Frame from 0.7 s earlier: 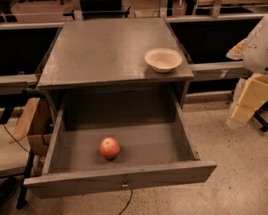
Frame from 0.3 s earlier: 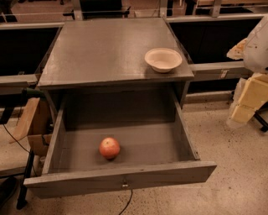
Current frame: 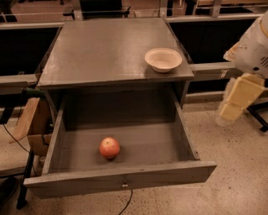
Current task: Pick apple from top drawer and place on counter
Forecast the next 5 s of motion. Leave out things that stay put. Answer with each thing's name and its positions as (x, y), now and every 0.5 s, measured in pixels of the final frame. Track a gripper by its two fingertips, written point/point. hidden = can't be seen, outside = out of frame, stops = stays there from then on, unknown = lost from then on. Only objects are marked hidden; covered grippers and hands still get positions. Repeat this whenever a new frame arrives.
robot gripper: (222, 122)/(225, 57) (181, 121)/(202, 68) (146, 125)/(175, 82) (119, 130)/(150, 93) (102, 131)/(132, 97) (97, 134)/(125, 100) (98, 139)/(126, 105) (100, 146)/(127, 113) (102, 157)/(129, 125) (97, 162)/(124, 133) (95, 163)/(121, 137)

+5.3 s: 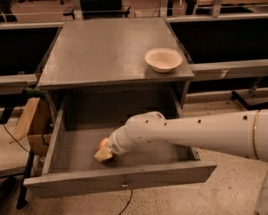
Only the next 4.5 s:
red apple: (109, 148) (108, 136) (108, 102) (100, 76) (99, 64) (104, 55) (109, 59) (110, 65) (110, 67) (109, 64)
robot gripper: (98, 159)/(116, 142) (99, 147)/(116, 130) (98, 115)/(116, 97) (89, 89)/(108, 71) (89, 75)/(107, 59) (93, 64)/(112, 50) (98, 66)/(116, 54) (99, 72)/(118, 59) (98, 75)/(119, 59) (91, 76)/(121, 55)

